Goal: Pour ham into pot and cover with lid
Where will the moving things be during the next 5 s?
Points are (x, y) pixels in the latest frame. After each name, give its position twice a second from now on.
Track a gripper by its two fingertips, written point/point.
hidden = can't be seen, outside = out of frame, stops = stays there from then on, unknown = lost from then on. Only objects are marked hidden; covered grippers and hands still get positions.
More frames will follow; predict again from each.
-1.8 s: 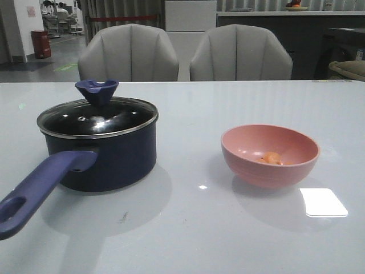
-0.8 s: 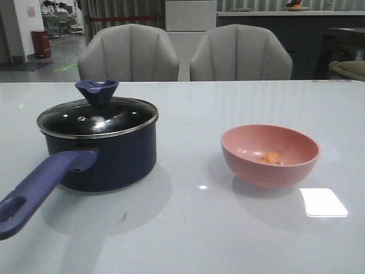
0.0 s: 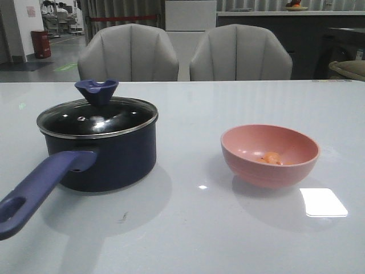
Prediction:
glass lid with blue knob: (98, 114) (98, 114) (98, 114) (98, 114) (98, 114) (98, 114) (90, 98) (50, 72) (2, 70) hidden (1, 166)
robot's left gripper: outside outside outside (86, 57)/(126, 54) (119, 92)/(157, 90) (125, 121)/(162, 120) (130, 120)/(159, 119) (67, 66)/(98, 65) outside outside outside

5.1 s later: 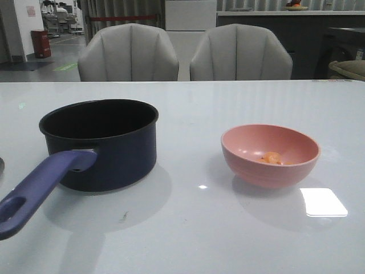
pink bowl: (270, 155) (270, 155) (270, 155) (270, 155) (270, 155) (270, 155) (270, 152) (263, 131) (168, 65) (101, 44) (93, 54)
orange ham slices: (272, 160) (272, 160) (272, 160) (272, 160) (272, 160) (272, 160) (273, 157) (267, 137) (171, 74) (104, 66) (104, 83)
robot's left gripper: outside/(1, 154) outside outside stops
robot's right gripper: outside outside outside outside outside outside (304, 113)/(340, 120) (295, 112)/(307, 115) (186, 34)/(197, 37) (143, 7)/(154, 8) outside

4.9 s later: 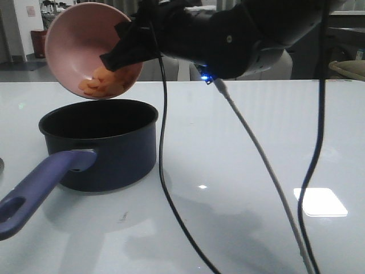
pink bowl: (94, 51) (90, 68) (121, 69) (176, 60) (241, 105) (270, 146) (270, 152) stops
robot's right gripper: outside (108, 6)/outside outside outside (286, 79)/(296, 81) (289, 121)/(311, 124) (307, 11)/(335, 13) outside outside stops

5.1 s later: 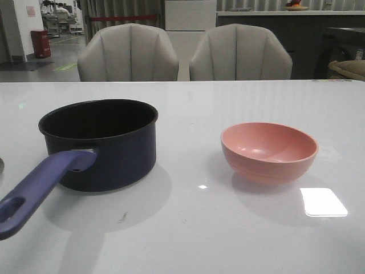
glass lid with blue knob: (1, 166) (1, 166) (1, 166) (2, 165) (2, 107) (55, 72) (80, 93) (93, 108) (89, 112) stops
robot's left gripper: outside outside outside outside outside/(3, 126) (85, 85)/(114, 80) (123, 113)/(150, 109) (128, 118)/(154, 113) (121, 122)/(151, 119) (119, 121)/(151, 118) (117, 95)/(150, 92)

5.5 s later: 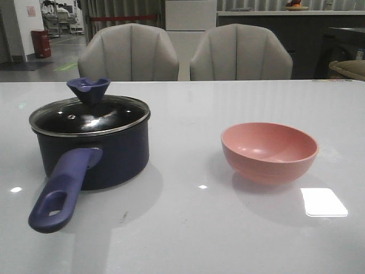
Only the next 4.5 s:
robot's left gripper: (53, 9)/(93, 4) outside outside stops

